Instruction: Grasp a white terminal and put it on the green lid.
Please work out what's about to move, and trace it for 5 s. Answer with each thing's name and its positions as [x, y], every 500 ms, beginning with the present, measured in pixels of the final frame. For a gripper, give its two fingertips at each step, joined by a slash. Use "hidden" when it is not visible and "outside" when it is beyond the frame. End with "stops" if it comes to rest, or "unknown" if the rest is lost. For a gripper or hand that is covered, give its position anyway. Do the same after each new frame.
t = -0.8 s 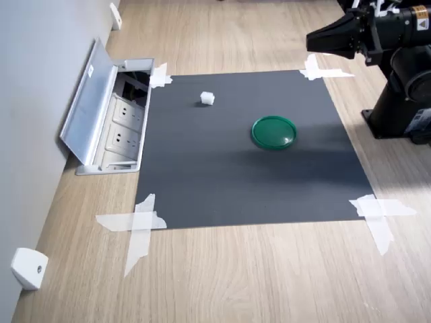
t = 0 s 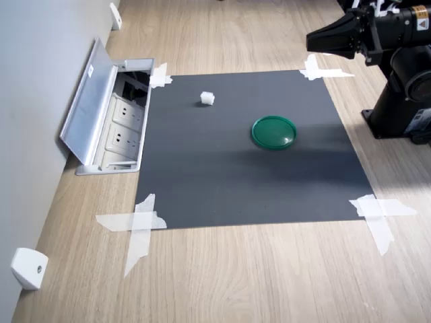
black robot gripper: [308, 48]/[307, 38] [308, 46]/[307, 36] [308, 43]/[308, 33] [302, 47]/[299, 37] [284, 65]/[279, 54] [266, 84]/[259, 72] [242, 92]/[232, 76] [225, 98]/[213, 79] [217, 107]/[206, 89] [213, 111]/[204, 95] [211, 108]/[206, 99]

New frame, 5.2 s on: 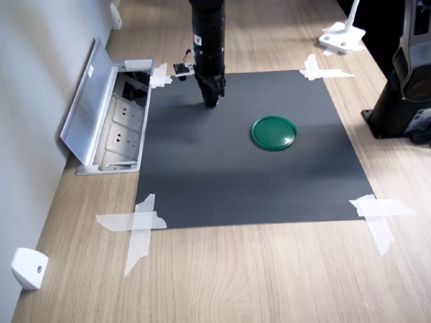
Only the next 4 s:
white terminal: [210, 99] hidden [273, 116] [269, 119] [272, 125] stops
black robot gripper: [211, 106]/[207, 100] [235, 98]/[230, 92] [276, 123]/[269, 118] [272, 127]/[265, 121] [276, 129]/[263, 119] [267, 108]/[255, 92] [272, 71]/[266, 63] [303, 67]/[300, 57] [310, 68]/[308, 59]

